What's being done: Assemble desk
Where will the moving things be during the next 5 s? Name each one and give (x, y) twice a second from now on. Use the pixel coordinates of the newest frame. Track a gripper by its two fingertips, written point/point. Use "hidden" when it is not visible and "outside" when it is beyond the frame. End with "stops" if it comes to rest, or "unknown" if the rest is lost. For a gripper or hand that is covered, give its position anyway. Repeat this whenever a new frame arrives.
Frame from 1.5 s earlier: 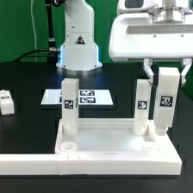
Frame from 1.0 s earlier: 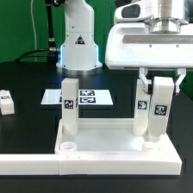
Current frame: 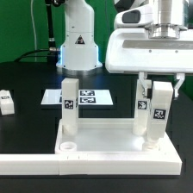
white desk leg: (159, 114) (156, 116) (154, 118) (151, 120) (151, 120) (147, 121) (146, 121) (139, 122) stops
gripper: (154, 98)/(170, 98) (154, 101)/(170, 101) (151, 104)/(167, 105) (143, 104)/(177, 105) (142, 104)/(178, 105) (137, 100)/(174, 101) (134, 96)/(170, 98) (120, 91)/(157, 94) (106, 89)/(143, 93) (103, 90)/(141, 94) (112, 99)/(150, 100)

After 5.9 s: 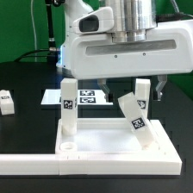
white desk leg: (138, 122) (138, 122) (138, 122) (138, 122) (137, 121) (136, 120) (145, 122) (151, 122) (156, 122) stops
white square desk top: (108, 138) (108, 138) (108, 138) (108, 138) (105, 137) (101, 135) (109, 139) stops
gripper: (115, 101)/(153, 99) (117, 102)/(154, 100) (112, 107)/(148, 99) (118, 114)/(154, 109) (126, 112)/(143, 110) (126, 112)/(142, 111) (135, 113)/(147, 115) (148, 108)/(154, 113) (152, 108)/(154, 113) (147, 104)/(161, 116) (146, 105)/(173, 115)

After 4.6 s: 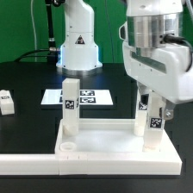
gripper: (149, 104)/(167, 116) (143, 103)/(175, 112) (145, 105)/(180, 109) (151, 106)/(166, 109) (155, 106)/(160, 111) (158, 106)/(160, 111) (155, 103)/(175, 114) (145, 106)/(178, 113) (144, 110)/(176, 114) (150, 110)/(164, 114) (157, 110)/(161, 116)

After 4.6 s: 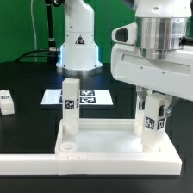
gripper: (151, 110)/(163, 114) (157, 110)/(159, 116) (151, 109)/(169, 119) (144, 110)/(177, 117) (137, 112)/(174, 115) (146, 113)/(162, 115) (145, 111)/(153, 116) (146, 111)/(151, 116) (155, 109)/(153, 114) (155, 108)/(173, 116) (141, 108)/(175, 113)

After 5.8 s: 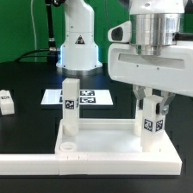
gripper: (147, 109)/(161, 112) (149, 108)/(152, 113) (151, 108)/(153, 114) (149, 107)/(172, 115) (136, 110)/(172, 113) (145, 111)/(159, 113) (147, 108)/(152, 113) (148, 107)/(148, 113) (143, 98)/(143, 108) (124, 79)/(125, 85) (110, 72)/(113, 76)

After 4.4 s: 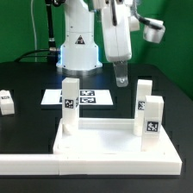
gripper: (123, 78)/(124, 84) (117, 77)/(120, 83) (99, 62)/(109, 63) (80, 60)/(101, 58) (48, 66)/(75, 64) (27, 75)/(56, 71) (5, 91)/(33, 87) (0, 96)/(28, 91) outside/(24, 93) outside/(19, 96) outside/(17, 96)

